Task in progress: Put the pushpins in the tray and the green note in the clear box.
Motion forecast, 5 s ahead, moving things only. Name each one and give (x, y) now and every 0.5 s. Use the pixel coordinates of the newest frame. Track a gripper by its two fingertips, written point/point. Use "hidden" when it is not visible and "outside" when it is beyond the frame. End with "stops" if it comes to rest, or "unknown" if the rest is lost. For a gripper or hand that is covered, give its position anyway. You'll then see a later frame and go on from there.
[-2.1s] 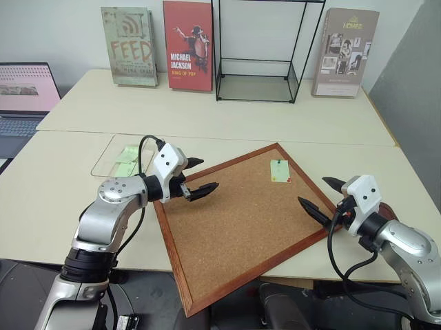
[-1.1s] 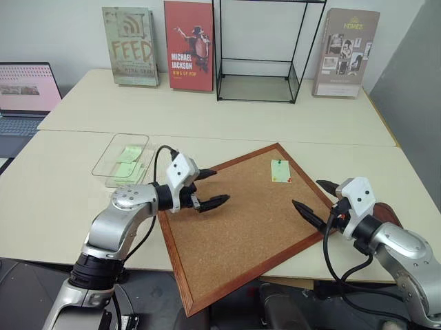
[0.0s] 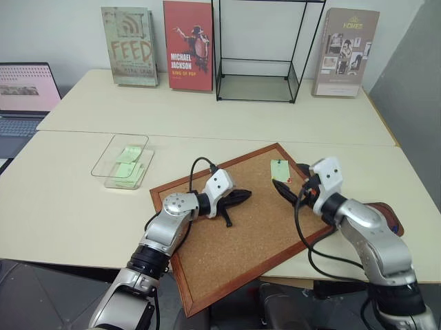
green pushpin: (279, 162) (279, 162) (279, 162) (280, 162) (285, 158) (308, 146) (329, 171) (351, 196) (368, 217) hidden (371, 218)
left gripper: (251, 192)/(252, 194) (252, 194)/(253, 196) (252, 195)/(253, 197) (253, 196)/(253, 198) (255, 197)/(255, 199) stops
right gripper: (272, 179)/(296, 164) (269, 161)/(287, 152) (277, 162)/(283, 159) (278, 161)/(282, 160) (283, 158)/(286, 156) (307, 145)/(310, 143) (329, 170)/(338, 165) (352, 195)/(366, 188) (355, 208)/(375, 199) (295, 179)/(320, 174) (286, 182)/(302, 178)

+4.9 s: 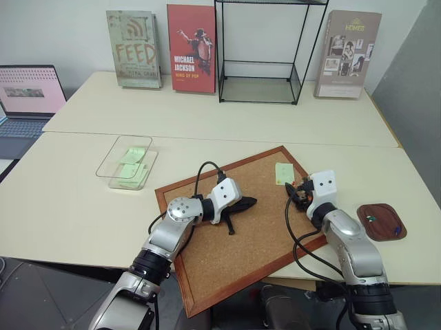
red pushpin: (294, 184) hidden (286, 173) (323, 178) hidden hidden hidden (380, 217) (380, 217) (380, 217) hidden
yellow pushpin: (278, 181) (278, 181) (277, 181) (279, 182) (278, 181) (278, 181) (278, 181) (278, 181) (278, 181) (278, 176) (278, 156)
green note: (285, 174) (285, 174) (283, 170) (287, 174) (285, 174) (285, 174) (285, 174) (285, 174) (285, 174) (284, 169) (284, 149)
left gripper: (256, 199)/(257, 201) (256, 199)/(257, 201) (256, 199)/(256, 201) (257, 199)/(258, 201) (257, 199)/(257, 201) (257, 199)/(257, 201) (257, 199)/(258, 201) (257, 199)/(258, 201) (257, 198)/(258, 200) (257, 198)/(257, 200) (253, 191)/(255, 194)
right gripper: (285, 183)/(304, 177) (291, 181)/(294, 179) (285, 173)/(287, 171) (321, 178)/(325, 176) (342, 189)/(351, 185) (338, 187)/(355, 181) (333, 186)/(358, 177) (275, 184)/(293, 172) (275, 181)/(285, 175) (275, 176)/(279, 173) (275, 158)/(279, 154)

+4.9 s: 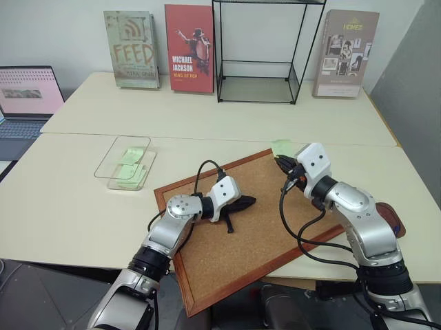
yellow pushpin: (277, 157) (282, 155) (270, 164) (266, 166) (264, 166) (261, 164) (260, 160) (263, 168) (258, 179) (262, 157) (256, 151)
green note: (283, 151) (288, 142) (279, 151) (278, 154) (278, 156) (279, 155) (278, 149) (279, 157) (278, 179) (275, 163) (269, 159)
left gripper: (256, 198)/(256, 200) (244, 161)/(250, 171) (269, 152)/(274, 155) (272, 150)/(276, 152) (269, 149)/(273, 151) (263, 148)/(265, 149) (260, 151)/(262, 153) (250, 151)/(263, 158) (250, 152)/(263, 159) (244, 166)/(254, 177) (261, 166)/(270, 174)
right gripper: (274, 158)/(278, 155) (279, 157)/(283, 153) (268, 165)/(271, 162) (264, 167)/(267, 163) (261, 167)/(264, 163) (258, 165)/(261, 161) (258, 161)/(260, 157) (260, 170)/(263, 166) (256, 179)/(257, 175) (260, 158)/(262, 154) (254, 152)/(256, 148)

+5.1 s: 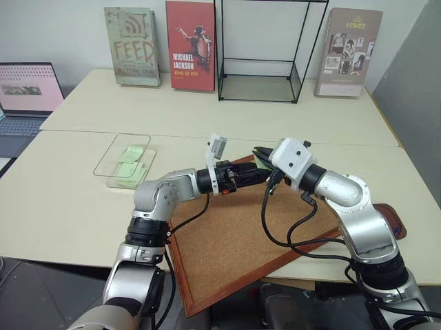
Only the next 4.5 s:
yellow pushpin: (255, 151) (254, 149) (255, 147) (257, 142) (356, 181) (393, 220) (383, 221) hidden hidden hidden
green note: (267, 159) (267, 157) (265, 155) (263, 155) (268, 170) (270, 181) (271, 181) (234, 168) (175, 153) (116, 138)
left gripper: (266, 165)/(274, 173) (271, 165)/(274, 168) (267, 162)/(269, 165) (266, 163)/(268, 164) (267, 178)/(269, 180) (269, 188)/(271, 190) (270, 188)/(272, 190) (231, 175)/(233, 176) (171, 158)/(173, 160) (110, 142)/(113, 143)
right gripper: (252, 151)/(255, 147) (252, 150)/(254, 146) (252, 148)/(255, 144) (254, 143)/(257, 139) (354, 183)/(357, 179) (391, 221)/(395, 217) (381, 226)/(401, 211) (346, 213)/(366, 184) (294, 202)/(308, 171) (241, 192)/(249, 158)

